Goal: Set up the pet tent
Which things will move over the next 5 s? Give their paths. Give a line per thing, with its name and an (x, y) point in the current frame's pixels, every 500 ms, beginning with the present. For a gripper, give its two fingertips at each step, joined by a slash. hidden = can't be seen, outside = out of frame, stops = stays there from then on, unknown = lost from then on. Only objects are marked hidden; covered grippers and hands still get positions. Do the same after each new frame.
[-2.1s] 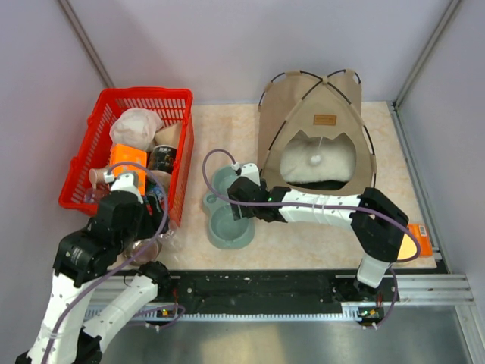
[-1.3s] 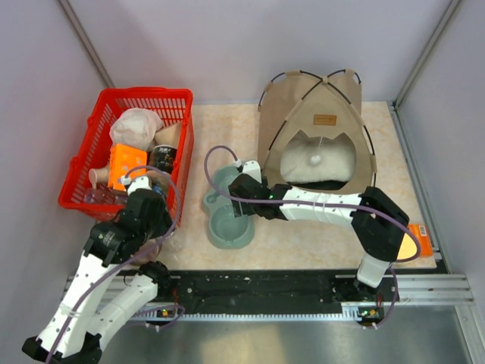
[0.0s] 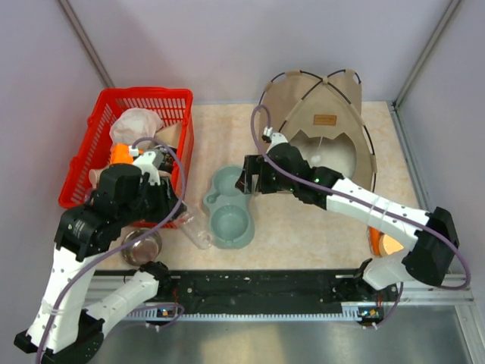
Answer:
clear plastic bottle: (193, 226) (216, 155) (233, 106) (245, 96) (247, 100) (246, 103) (237, 125) (223, 160) (214, 182) (212, 184) (209, 184)
robot's left gripper: (175, 207)/(184, 207) (183, 126)/(191, 124) (197, 84)/(203, 83) (202, 82)/(205, 84) (203, 84)/(206, 86) (201, 87)/(205, 90) (150, 108)/(176, 107) (130, 133)/(160, 131) (124, 138)/(155, 137) (107, 138)/(140, 136) (93, 140)/(127, 135)
robot's right gripper: (237, 185)/(259, 182) (231, 140)/(248, 142) (260, 100)/(270, 100) (266, 106)/(260, 100) (275, 113)/(260, 107) (270, 113)/(259, 110) (255, 114)/(260, 115) (228, 167)/(244, 161) (215, 181)/(231, 169) (214, 191)/(229, 177) (210, 193)/(224, 179)

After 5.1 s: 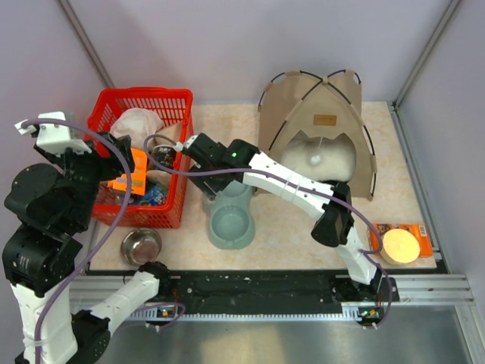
robot's left gripper: (93, 140)/(127, 135) (93, 139)/(127, 135) (94, 138)/(128, 134) (95, 138)/(130, 134) (99, 135)/(133, 132) (101, 136)/(135, 133) (105, 140)/(137, 137) (112, 144)/(143, 140) (124, 150)/(153, 146) (130, 153)/(158, 149) (139, 171)/(165, 165)
robot's right gripper: (210, 194)/(224, 179) (206, 195)/(218, 178) (199, 193)/(213, 171) (193, 188)/(210, 165) (196, 166)/(214, 150) (213, 177)/(227, 168) (215, 171)/(229, 164) (211, 160)/(226, 153) (208, 175)/(222, 167) (209, 175)/(228, 165) (199, 170)/(218, 160)

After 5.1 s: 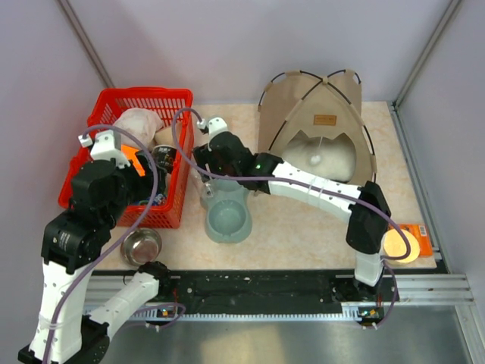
steel bowl: (142, 246) (142, 246) (142, 246) (142, 246) (142, 246) (142, 246) (142, 246) (142, 246) (140, 248) (151, 241) (172, 227)
red basket of items: (130, 157) (130, 157) (130, 157) (130, 155) (132, 141) (135, 131) stops
robot's left gripper: (138, 177)/(164, 170) (134, 203)/(159, 191) (131, 215)/(156, 202) (139, 210)/(150, 203) (139, 191)/(149, 184) (136, 176)/(155, 166) (60, 175)/(87, 155) (61, 199)/(87, 180) (83, 201)/(108, 184) (92, 203)/(117, 186) (93, 202)/(119, 187)
robot's right gripper: (199, 170)/(217, 160) (199, 170)/(221, 159) (197, 141)/(224, 129) (208, 162)/(233, 149) (215, 164)/(240, 151) (208, 186)/(229, 170) (179, 221)/(194, 209) (160, 242)/(177, 229) (151, 255)/(163, 243) (153, 252)/(156, 249) (167, 231)/(168, 231)

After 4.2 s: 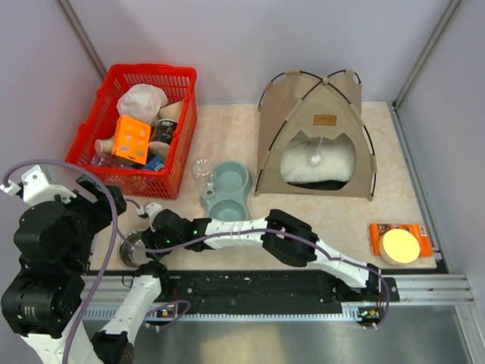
steel bowl: (139, 249) (160, 234) (182, 220) (207, 210) (223, 209) (231, 208) (228, 217) stops
robot's left gripper: (92, 202)/(117, 185) (91, 203)/(117, 187) (97, 200)/(124, 186) (100, 186)/(126, 172) (110, 179)/(135, 166) (118, 179)/(143, 167) (119, 179)/(144, 168) (130, 181)/(156, 172) (148, 200)/(175, 192) (138, 203)/(166, 193) (137, 200)/(164, 189)
robot's right gripper: (148, 256)/(157, 246) (156, 244)/(157, 243) (183, 219)/(183, 218) (223, 200)/(223, 199) (253, 190)/(254, 189) (246, 205)/(247, 205) (240, 210)/(246, 208) (240, 205)/(259, 198) (285, 179)/(316, 175) (373, 152)/(413, 157) (407, 152)/(449, 159)

